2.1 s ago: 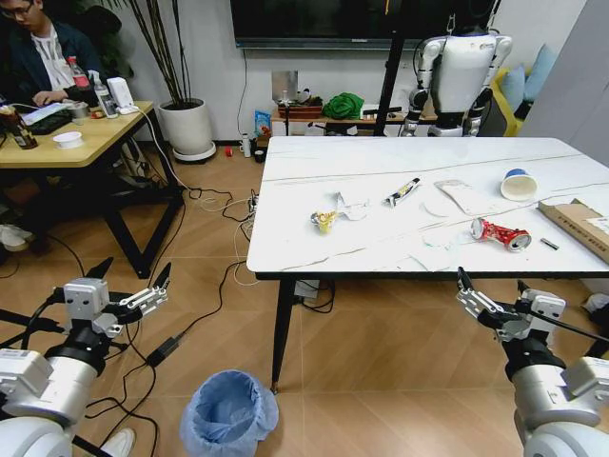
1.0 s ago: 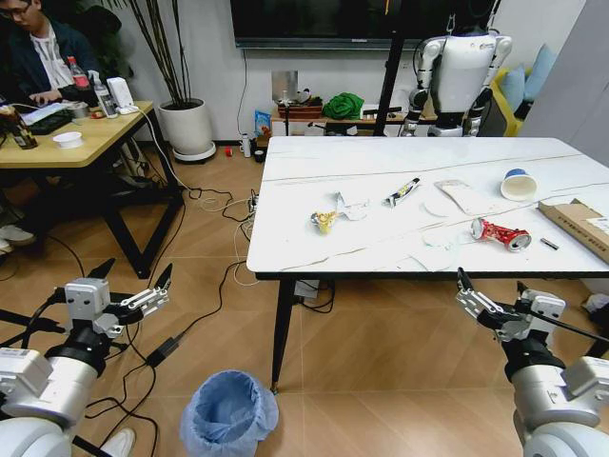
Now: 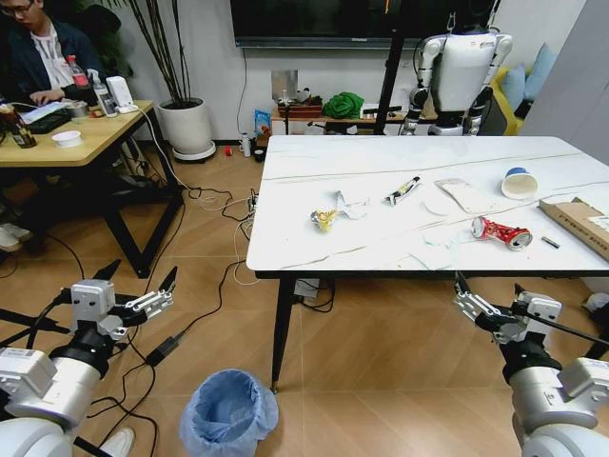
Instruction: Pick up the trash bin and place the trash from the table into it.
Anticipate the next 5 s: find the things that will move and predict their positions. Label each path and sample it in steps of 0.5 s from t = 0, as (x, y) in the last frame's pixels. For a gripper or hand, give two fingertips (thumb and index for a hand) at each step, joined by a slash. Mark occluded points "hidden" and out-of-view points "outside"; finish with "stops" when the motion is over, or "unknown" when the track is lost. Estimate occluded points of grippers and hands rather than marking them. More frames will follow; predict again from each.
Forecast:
trash bin with blue liner: (229, 416) (228, 414) (227, 412) (226, 410) (224, 408) (223, 405) (221, 403) (219, 400) (218, 397) (216, 395) (215, 392)
crumpled yellow foil wrapper: (324, 220) (324, 212) (325, 205) (325, 198) (326, 190) (327, 182) (328, 173) (328, 165) (329, 155) (330, 145) (331, 135)
crumpled white paper: (352, 204) (353, 196) (355, 189) (356, 182) (357, 174) (359, 165) (359, 156) (360, 147) (362, 137) (363, 127) (364, 117)
seated person's hand: (50, 96)/(40, 103) (46, 93)/(37, 99) (42, 87)/(32, 93) (38, 81)/(27, 86) (31, 19)/(15, 15) (29, 5)/(12, 1) (29, 8)/(12, 6) (29, 26)/(14, 27) outside outside outside
robot's right gripper: (511, 283)/(461, 274) (492, 274)/(443, 270) (484, 279)/(435, 276) stops

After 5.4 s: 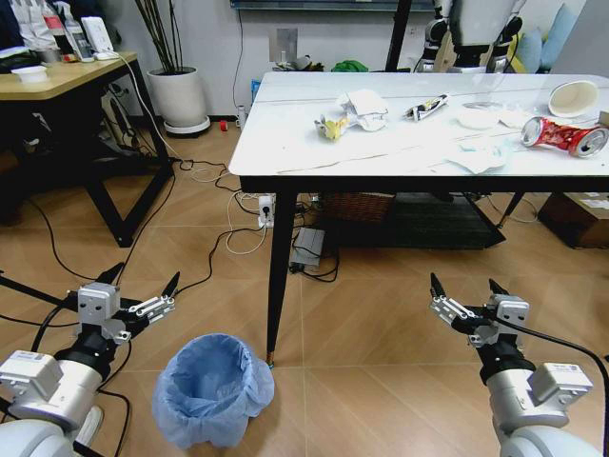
trash bin with blue liner: (214, 389) (213, 387) (212, 385) (210, 383) (210, 383) (210, 383) (210, 383) (210, 383) (211, 383) (214, 383) (217, 377)
crumpled yellow foil wrapper: (332, 127) (333, 118) (333, 109) (334, 101) stops
crumpled white paper: (364, 109) (365, 101) (366, 93) (367, 85) stops
robot's left gripper: (126, 268)/(176, 276) (124, 267)/(175, 274) (121, 270)/(171, 276) (112, 283)/(160, 289) (119, 329)/(161, 333) (145, 343)/(182, 349) (155, 360)/(190, 367) (156, 363)/(187, 368) (168, 366)/(180, 368) (176, 367)/(177, 367) (180, 353)/(181, 353)
robot's right gripper: (485, 280)/(436, 276) (485, 279)/(436, 275) (482, 280)/(434, 276) (475, 281)/(428, 277) (465, 285)/(421, 280) (463, 289)/(419, 284) (473, 291)/(429, 286) (472, 292)/(427, 286) (472, 290)/(427, 285) (472, 290)/(427, 284) (476, 289)/(431, 284)

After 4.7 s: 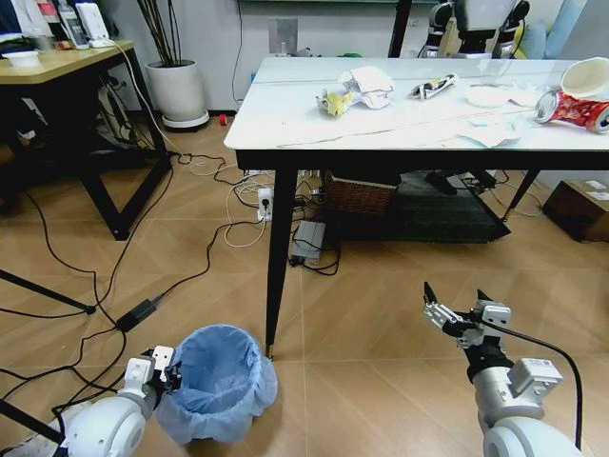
trash bin with blue liner: (215, 384) (218, 372) (244, 363) (260, 372) (265, 375) (263, 372) (263, 370) (262, 369) (261, 367) stops
crumpled yellow foil wrapper: (334, 103) (334, 103) (334, 103) (334, 103) (334, 103) (332, 108) (330, 118) (329, 129) (327, 141) (326, 151) (325, 161)
crumpled white paper: (367, 87) (367, 87) (367, 87) (367, 87) (367, 87) (364, 92) (362, 101) (361, 112) (361, 124) (359, 134) (357, 144)
robot's left gripper: (178, 365)/(179, 365) (182, 344)/(183, 344) (204, 327)/(206, 327) (222, 334)/(223, 334) (223, 334)/(224, 334) (220, 331)/(221, 331) (220, 330)/(221, 330) (220, 328)/(221, 328) stops
robot's right gripper: (473, 290)/(429, 284) (477, 288)/(431, 284) (480, 288)/(433, 284) (488, 288)/(439, 284) (487, 291)/(439, 287) (486, 291)/(438, 287) (486, 290)/(438, 286) (486, 289)/(437, 286) (484, 289)/(436, 285) stops

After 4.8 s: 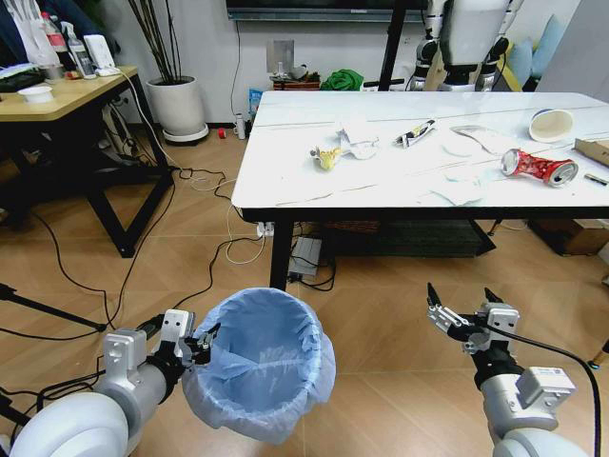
crumpled yellow foil wrapper: (325, 157) (324, 167) (324, 175) (324, 184) (323, 192) (322, 199) (321, 206) (321, 213) (321, 220) (320, 226) (320, 229)
crumpled white paper: (358, 140) (357, 149) (356, 159) (355, 168) (354, 175) (353, 183) (352, 191) (350, 198) (349, 205) (348, 209) (347, 213)
robot's left gripper: (216, 326)/(217, 326) (217, 327)/(218, 327) (215, 339)/(216, 339) (210, 342)/(211, 342) (212, 342)/(213, 342) (210, 343)/(211, 342) (209, 343)/(210, 342) (209, 342)/(210, 342) (208, 344)/(209, 344) (206, 344)/(207, 344) (208, 339)/(210, 339)
robot's right gripper: (481, 288)/(432, 285) (481, 288)/(433, 286) (482, 288)/(433, 286) (482, 288)/(434, 285) (485, 286)/(435, 283) (484, 284)/(434, 282) (485, 283)/(435, 281) (486, 283)/(435, 280) (487, 283)/(436, 280) (487, 283)/(437, 280) (487, 280)/(438, 274)

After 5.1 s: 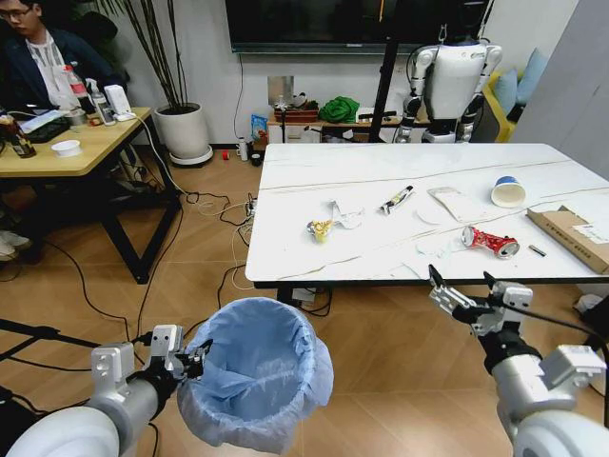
trash bin with blue liner: (255, 375) (259, 374) (262, 373) (265, 372) (264, 367) (263, 363) (262, 361) (260, 360) stops
crumpled yellow foil wrapper: (320, 229) (320, 229) (320, 229) (320, 229) (320, 229) (320, 229) (318, 227) (315, 222) (298, 212) (267, 258) (237, 304)
robot's left gripper: (208, 341)/(209, 341) (215, 342)/(216, 342) (220, 341)/(221, 341) (219, 335)/(220, 335) (216, 331)/(218, 331) (215, 330)/(216, 330) (212, 328)/(214, 328) (211, 328)/(212, 328) (208, 328)/(209, 327) (197, 330)/(198, 329) (208, 335)/(209, 335)
robot's right gripper: (483, 275)/(436, 270) (460, 241)/(420, 240) (435, 212)/(398, 214) (386, 197)/(352, 196) (334, 215)/(302, 214) (336, 224)/(304, 222) (327, 227)/(306, 226) (321, 225)/(318, 225) (308, 215)/(308, 215) (251, 241)/(251, 241) (250, 305)/(250, 305)

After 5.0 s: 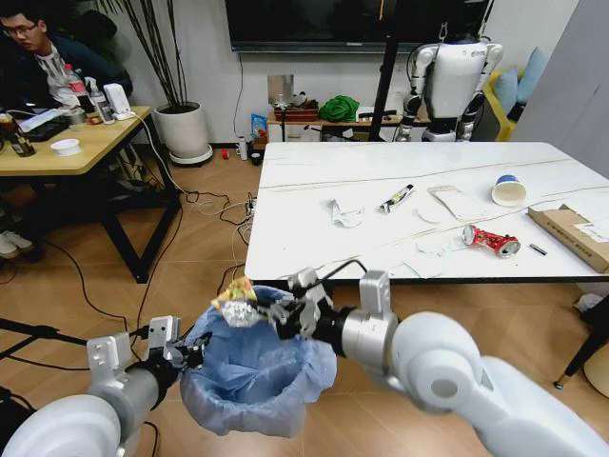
crumpled yellow foil wrapper: (237, 304) (251, 336) (258, 387) (258, 383) (256, 381) (257, 378) (258, 377) (258, 376) (258, 375) (259, 375) (263, 379)
crumpled white paper: (347, 213) (347, 213) (347, 213) (347, 213) (347, 213) (345, 206) (341, 200) (327, 188) (309, 174) (270, 191) (250, 272)
seated person's hand: outside outside outside outside (5, 77)/(12, 73) (1, 78)/(6, 78) outside outside (5, 62)/(2, 52) outside outside
robot's right gripper: (250, 305)/(250, 305) (266, 320)/(249, 333) (300, 265)/(265, 284) (362, 190)/(331, 184) (355, 201)/(324, 198) (354, 210)/(329, 207) (353, 213)/(342, 212) (350, 212)/(350, 212) (328, 184)/(328, 184) (286, 197)/(286, 197) (274, 280)/(274, 280)

